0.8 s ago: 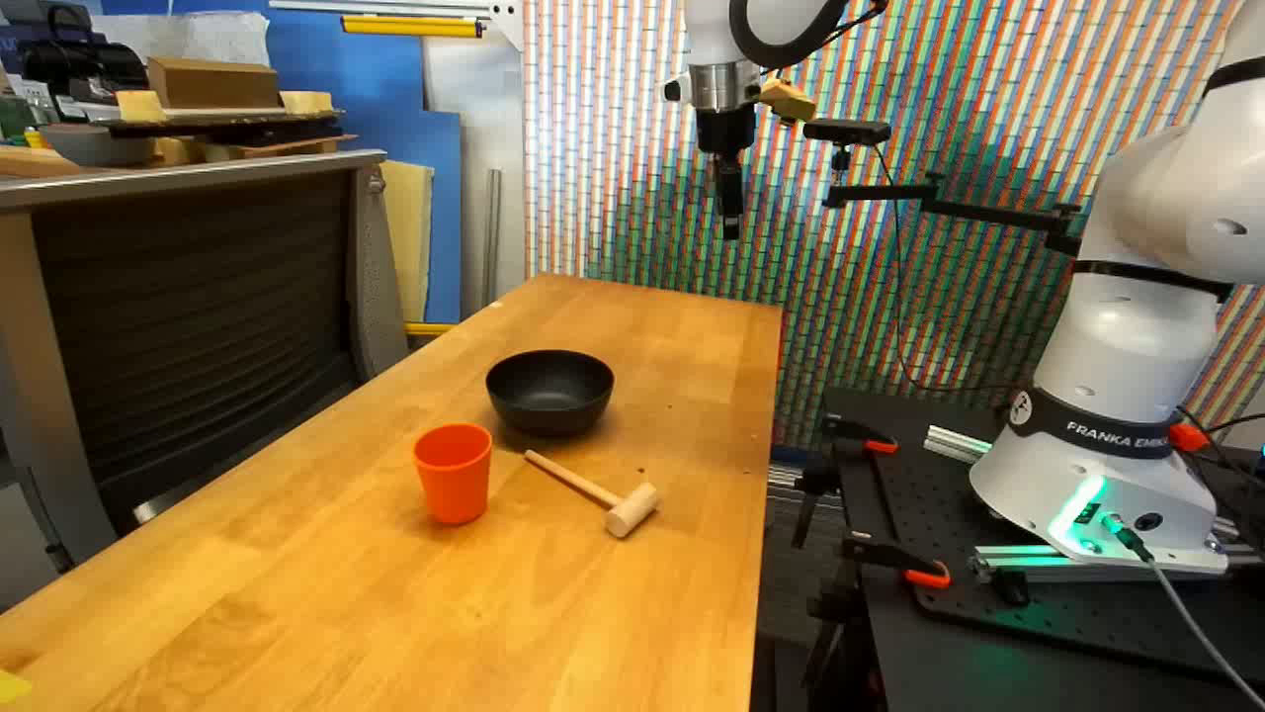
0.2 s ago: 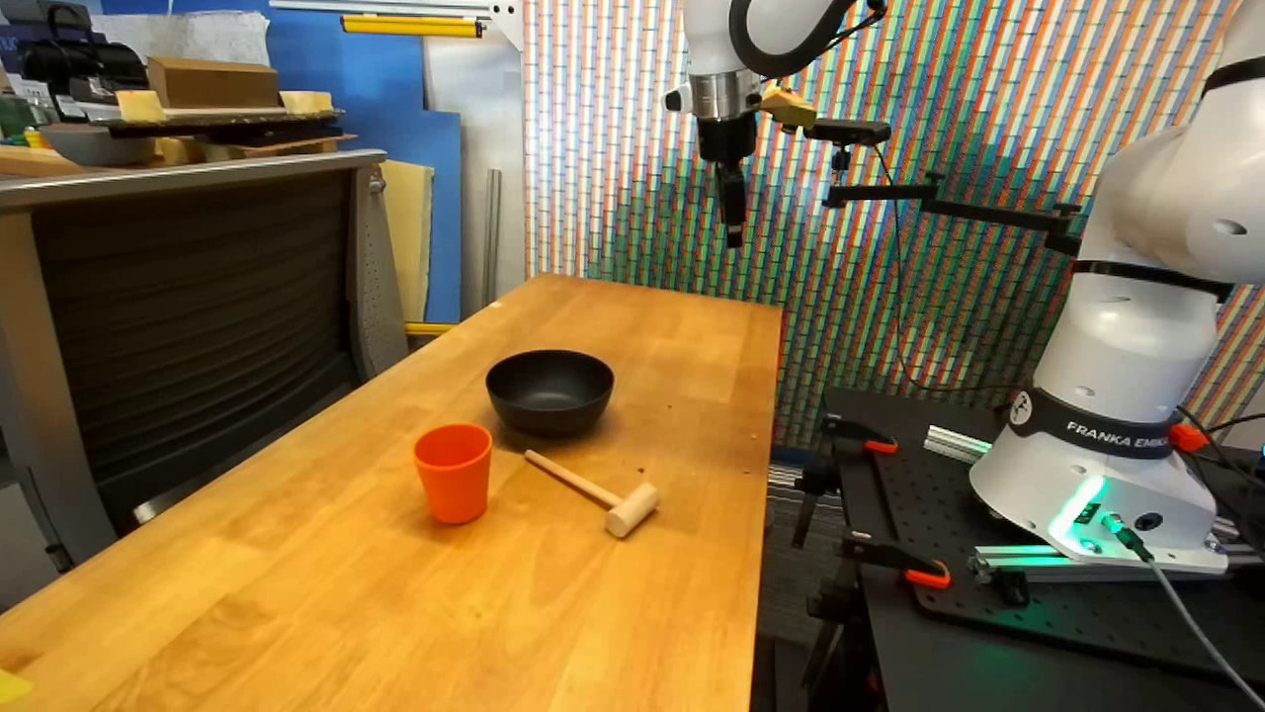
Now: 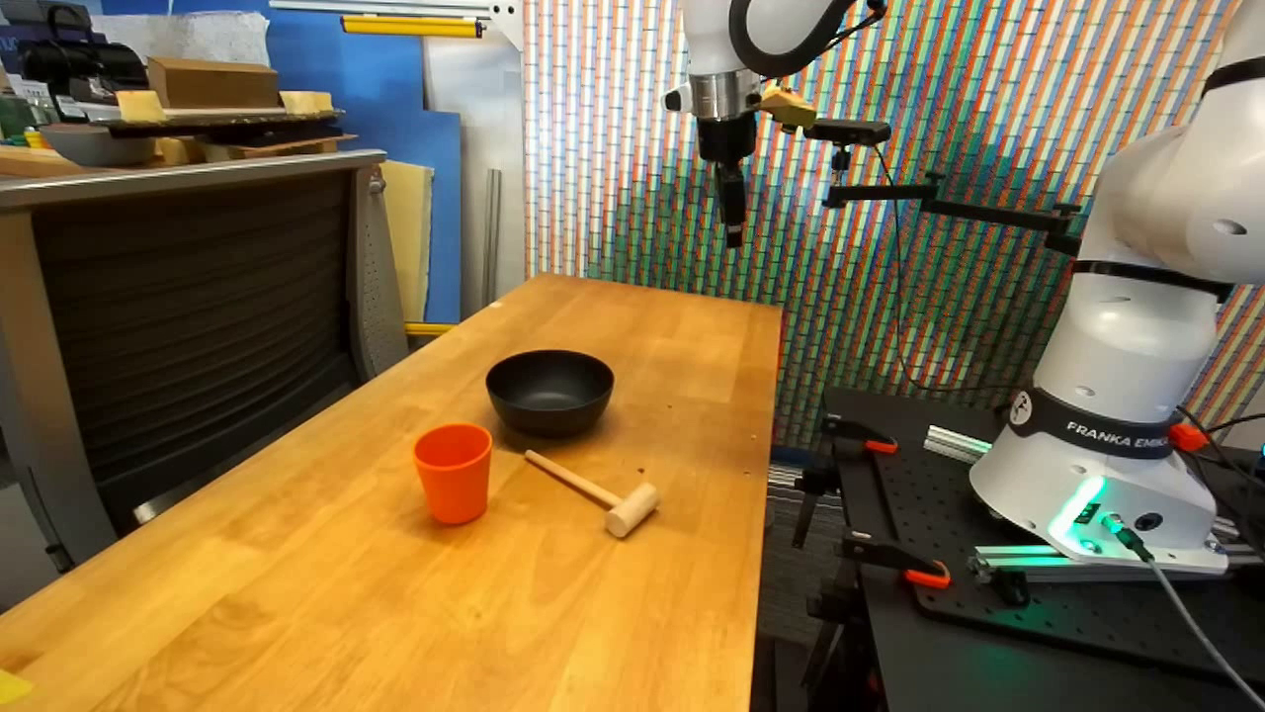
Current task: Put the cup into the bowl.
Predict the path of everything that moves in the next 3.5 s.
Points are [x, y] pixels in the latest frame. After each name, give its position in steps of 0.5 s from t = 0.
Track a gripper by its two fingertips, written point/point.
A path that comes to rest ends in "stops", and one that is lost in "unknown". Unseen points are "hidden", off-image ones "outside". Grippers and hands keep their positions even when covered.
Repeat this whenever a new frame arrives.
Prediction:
orange plastic cup: [453, 473] [453, 473] [453, 473] [453, 473] [453, 473] [460, 464] [485, 395] [545, 359]
gripper: [727, 222]/[734, 246] [657, 245]/[660, 267] [535, 315]/[546, 346] [474, 386]/[487, 422] [451, 421]/[463, 446] [468, 454]/[472, 459] [469, 377]/[469, 379] [568, 331]/[568, 332]

